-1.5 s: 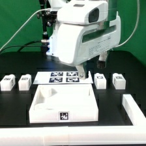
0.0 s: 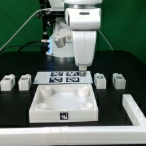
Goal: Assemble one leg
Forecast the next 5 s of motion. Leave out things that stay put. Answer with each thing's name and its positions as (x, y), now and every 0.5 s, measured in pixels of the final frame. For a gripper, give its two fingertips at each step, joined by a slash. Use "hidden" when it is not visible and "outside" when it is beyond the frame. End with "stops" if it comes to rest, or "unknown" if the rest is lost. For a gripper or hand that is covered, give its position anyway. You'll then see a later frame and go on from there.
white square tabletop: (64, 103) (64, 103) (64, 103) (63, 104) (68, 107) (88, 110) (98, 112) stops
gripper: (82, 74)/(81, 65) (69, 88)/(69, 78) (64, 95)/(65, 87) (64, 91)/(64, 90) (64, 91)/(65, 90) (85, 97)/(85, 96) (93, 99)/(93, 98) (94, 104)/(91, 94) (94, 105)/(91, 93) (95, 94)/(97, 84) (111, 85)/(126, 78)

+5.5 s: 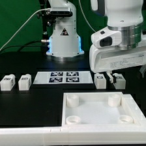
white table leg with tags: (119, 81) (119, 81) (119, 81) (119, 81) (120, 81) (121, 80) (120, 76) (118, 64) (115, 55) (113, 52) (117, 55)
gripper: (116, 82)/(138, 78) (115, 76)/(135, 74) (113, 81)/(134, 77) (112, 80)/(132, 77) (115, 81)/(127, 79) (117, 81)/(125, 79) (117, 75)/(125, 74) (109, 57)/(119, 55) (110, 57)/(120, 55) (105, 47)/(117, 46) (112, 54)/(125, 52)

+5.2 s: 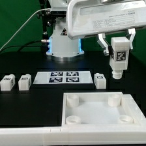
white table leg with tags: (119, 57) (133, 75) (130, 92) (127, 96) (126, 100) (126, 103) (127, 104) stops
gripper: (112, 54)/(125, 52) (124, 74)/(138, 71) (124, 88)/(136, 86) (120, 92)/(133, 89) (118, 96)/(132, 93) (118, 102)/(131, 99) (116, 101)/(136, 99) (111, 102)/(140, 98) (111, 102)/(140, 98) (112, 87)/(141, 82) (108, 89)/(138, 83)

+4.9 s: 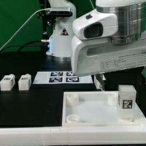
gripper: (108, 88)/(139, 82) (108, 89)/(138, 84) (107, 96)/(139, 94) (113, 97)/(135, 96) (119, 95)/(131, 99) (123, 95)/(127, 101) (115, 94)/(142, 101) (111, 99)/(142, 98) (120, 98)/(134, 99) (121, 96)/(129, 101) (125, 95)/(127, 103)

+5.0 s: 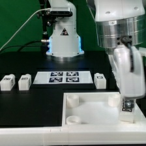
gripper: (125, 95)/(127, 103) (116, 96)/(143, 102) (115, 100)/(136, 99) (119, 98)/(130, 102) (126, 98)/(127, 104) (120, 97)/(144, 105) (115, 100)/(144, 102) (121, 101)/(135, 102) (126, 100)/(133, 106) (132, 100)/(131, 107) (131, 96)/(135, 110)

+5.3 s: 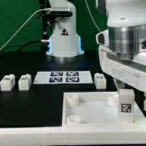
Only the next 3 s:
white square tabletop: (98, 112) (98, 112) (98, 112) (98, 113) (98, 109) (97, 112) (97, 112)
gripper: (125, 96)/(144, 107) (114, 100)/(144, 104) (115, 102)/(135, 103) (120, 100)/(128, 106) (124, 99)/(124, 106) (124, 96)/(123, 108) (125, 83)/(133, 94)

